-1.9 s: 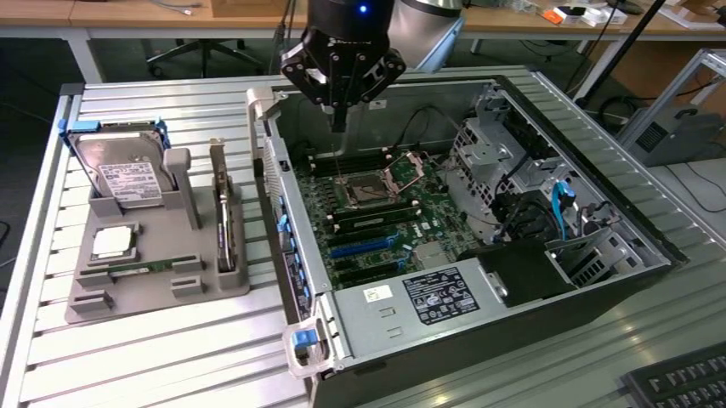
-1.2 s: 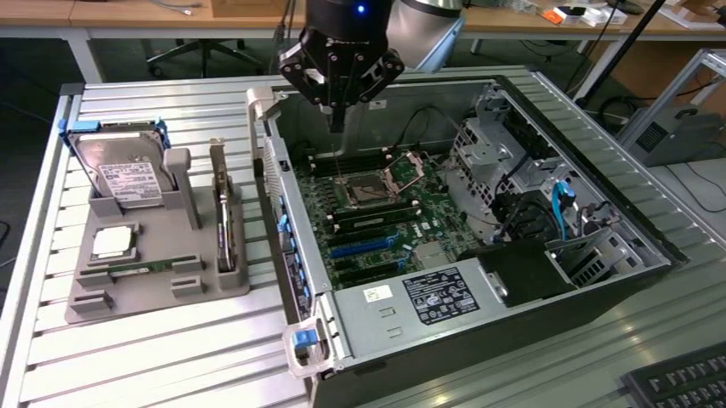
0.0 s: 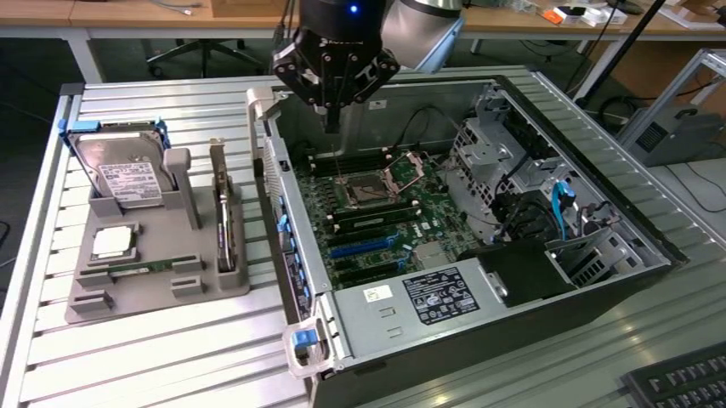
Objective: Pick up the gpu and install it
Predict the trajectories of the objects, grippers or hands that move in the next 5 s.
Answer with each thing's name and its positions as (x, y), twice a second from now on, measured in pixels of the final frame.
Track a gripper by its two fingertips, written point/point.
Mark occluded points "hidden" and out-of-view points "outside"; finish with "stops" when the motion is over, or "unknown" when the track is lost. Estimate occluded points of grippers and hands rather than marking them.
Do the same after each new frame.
gripper: (330, 126)/(330, 126) (329, 127)/(328, 127) (328, 127)/(327, 127) (327, 127)/(326, 127) (325, 127)/(325, 127) (320, 128)/(320, 128) (315, 128)/(315, 129) (310, 129)/(309, 129) (305, 130)/(305, 130) (297, 130)/(297, 130) (292, 131)/(292, 131)

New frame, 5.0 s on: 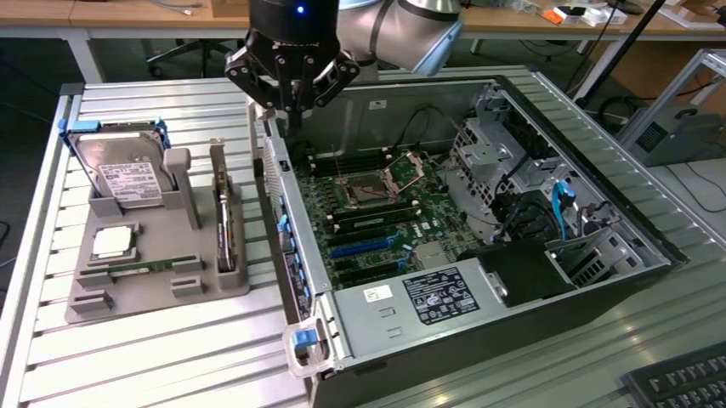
gripper: (292, 131)/(292, 131) (287, 132)/(286, 132) (283, 132)/(283, 132) (279, 133)/(279, 133) (276, 133)/(276, 133) (274, 134)/(273, 134) (270, 134)/(270, 134) (267, 135)/(266, 135) (263, 135)/(262, 135) (258, 136)/(258, 136) (253, 136)/(253, 136)

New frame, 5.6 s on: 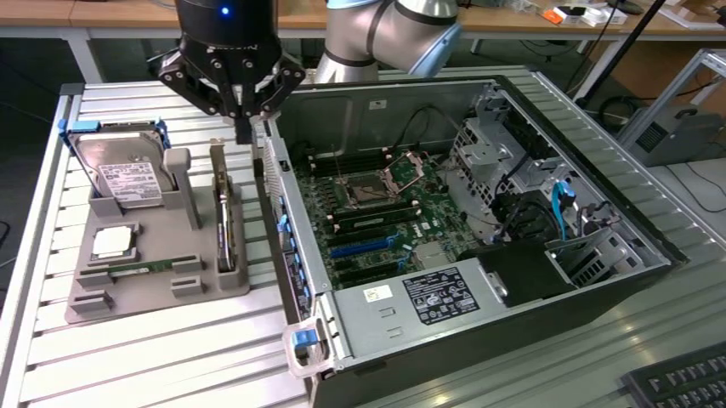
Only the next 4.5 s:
gripper: (244, 137)/(244, 137) (239, 138)/(239, 138) (233, 139)/(233, 139) (227, 139)/(227, 140) (220, 140)/(220, 140) (215, 141)/(214, 141) (213, 141)/(213, 141) (213, 141)/(213, 141) (213, 141)/(213, 141) (220, 141)/(206, 142)

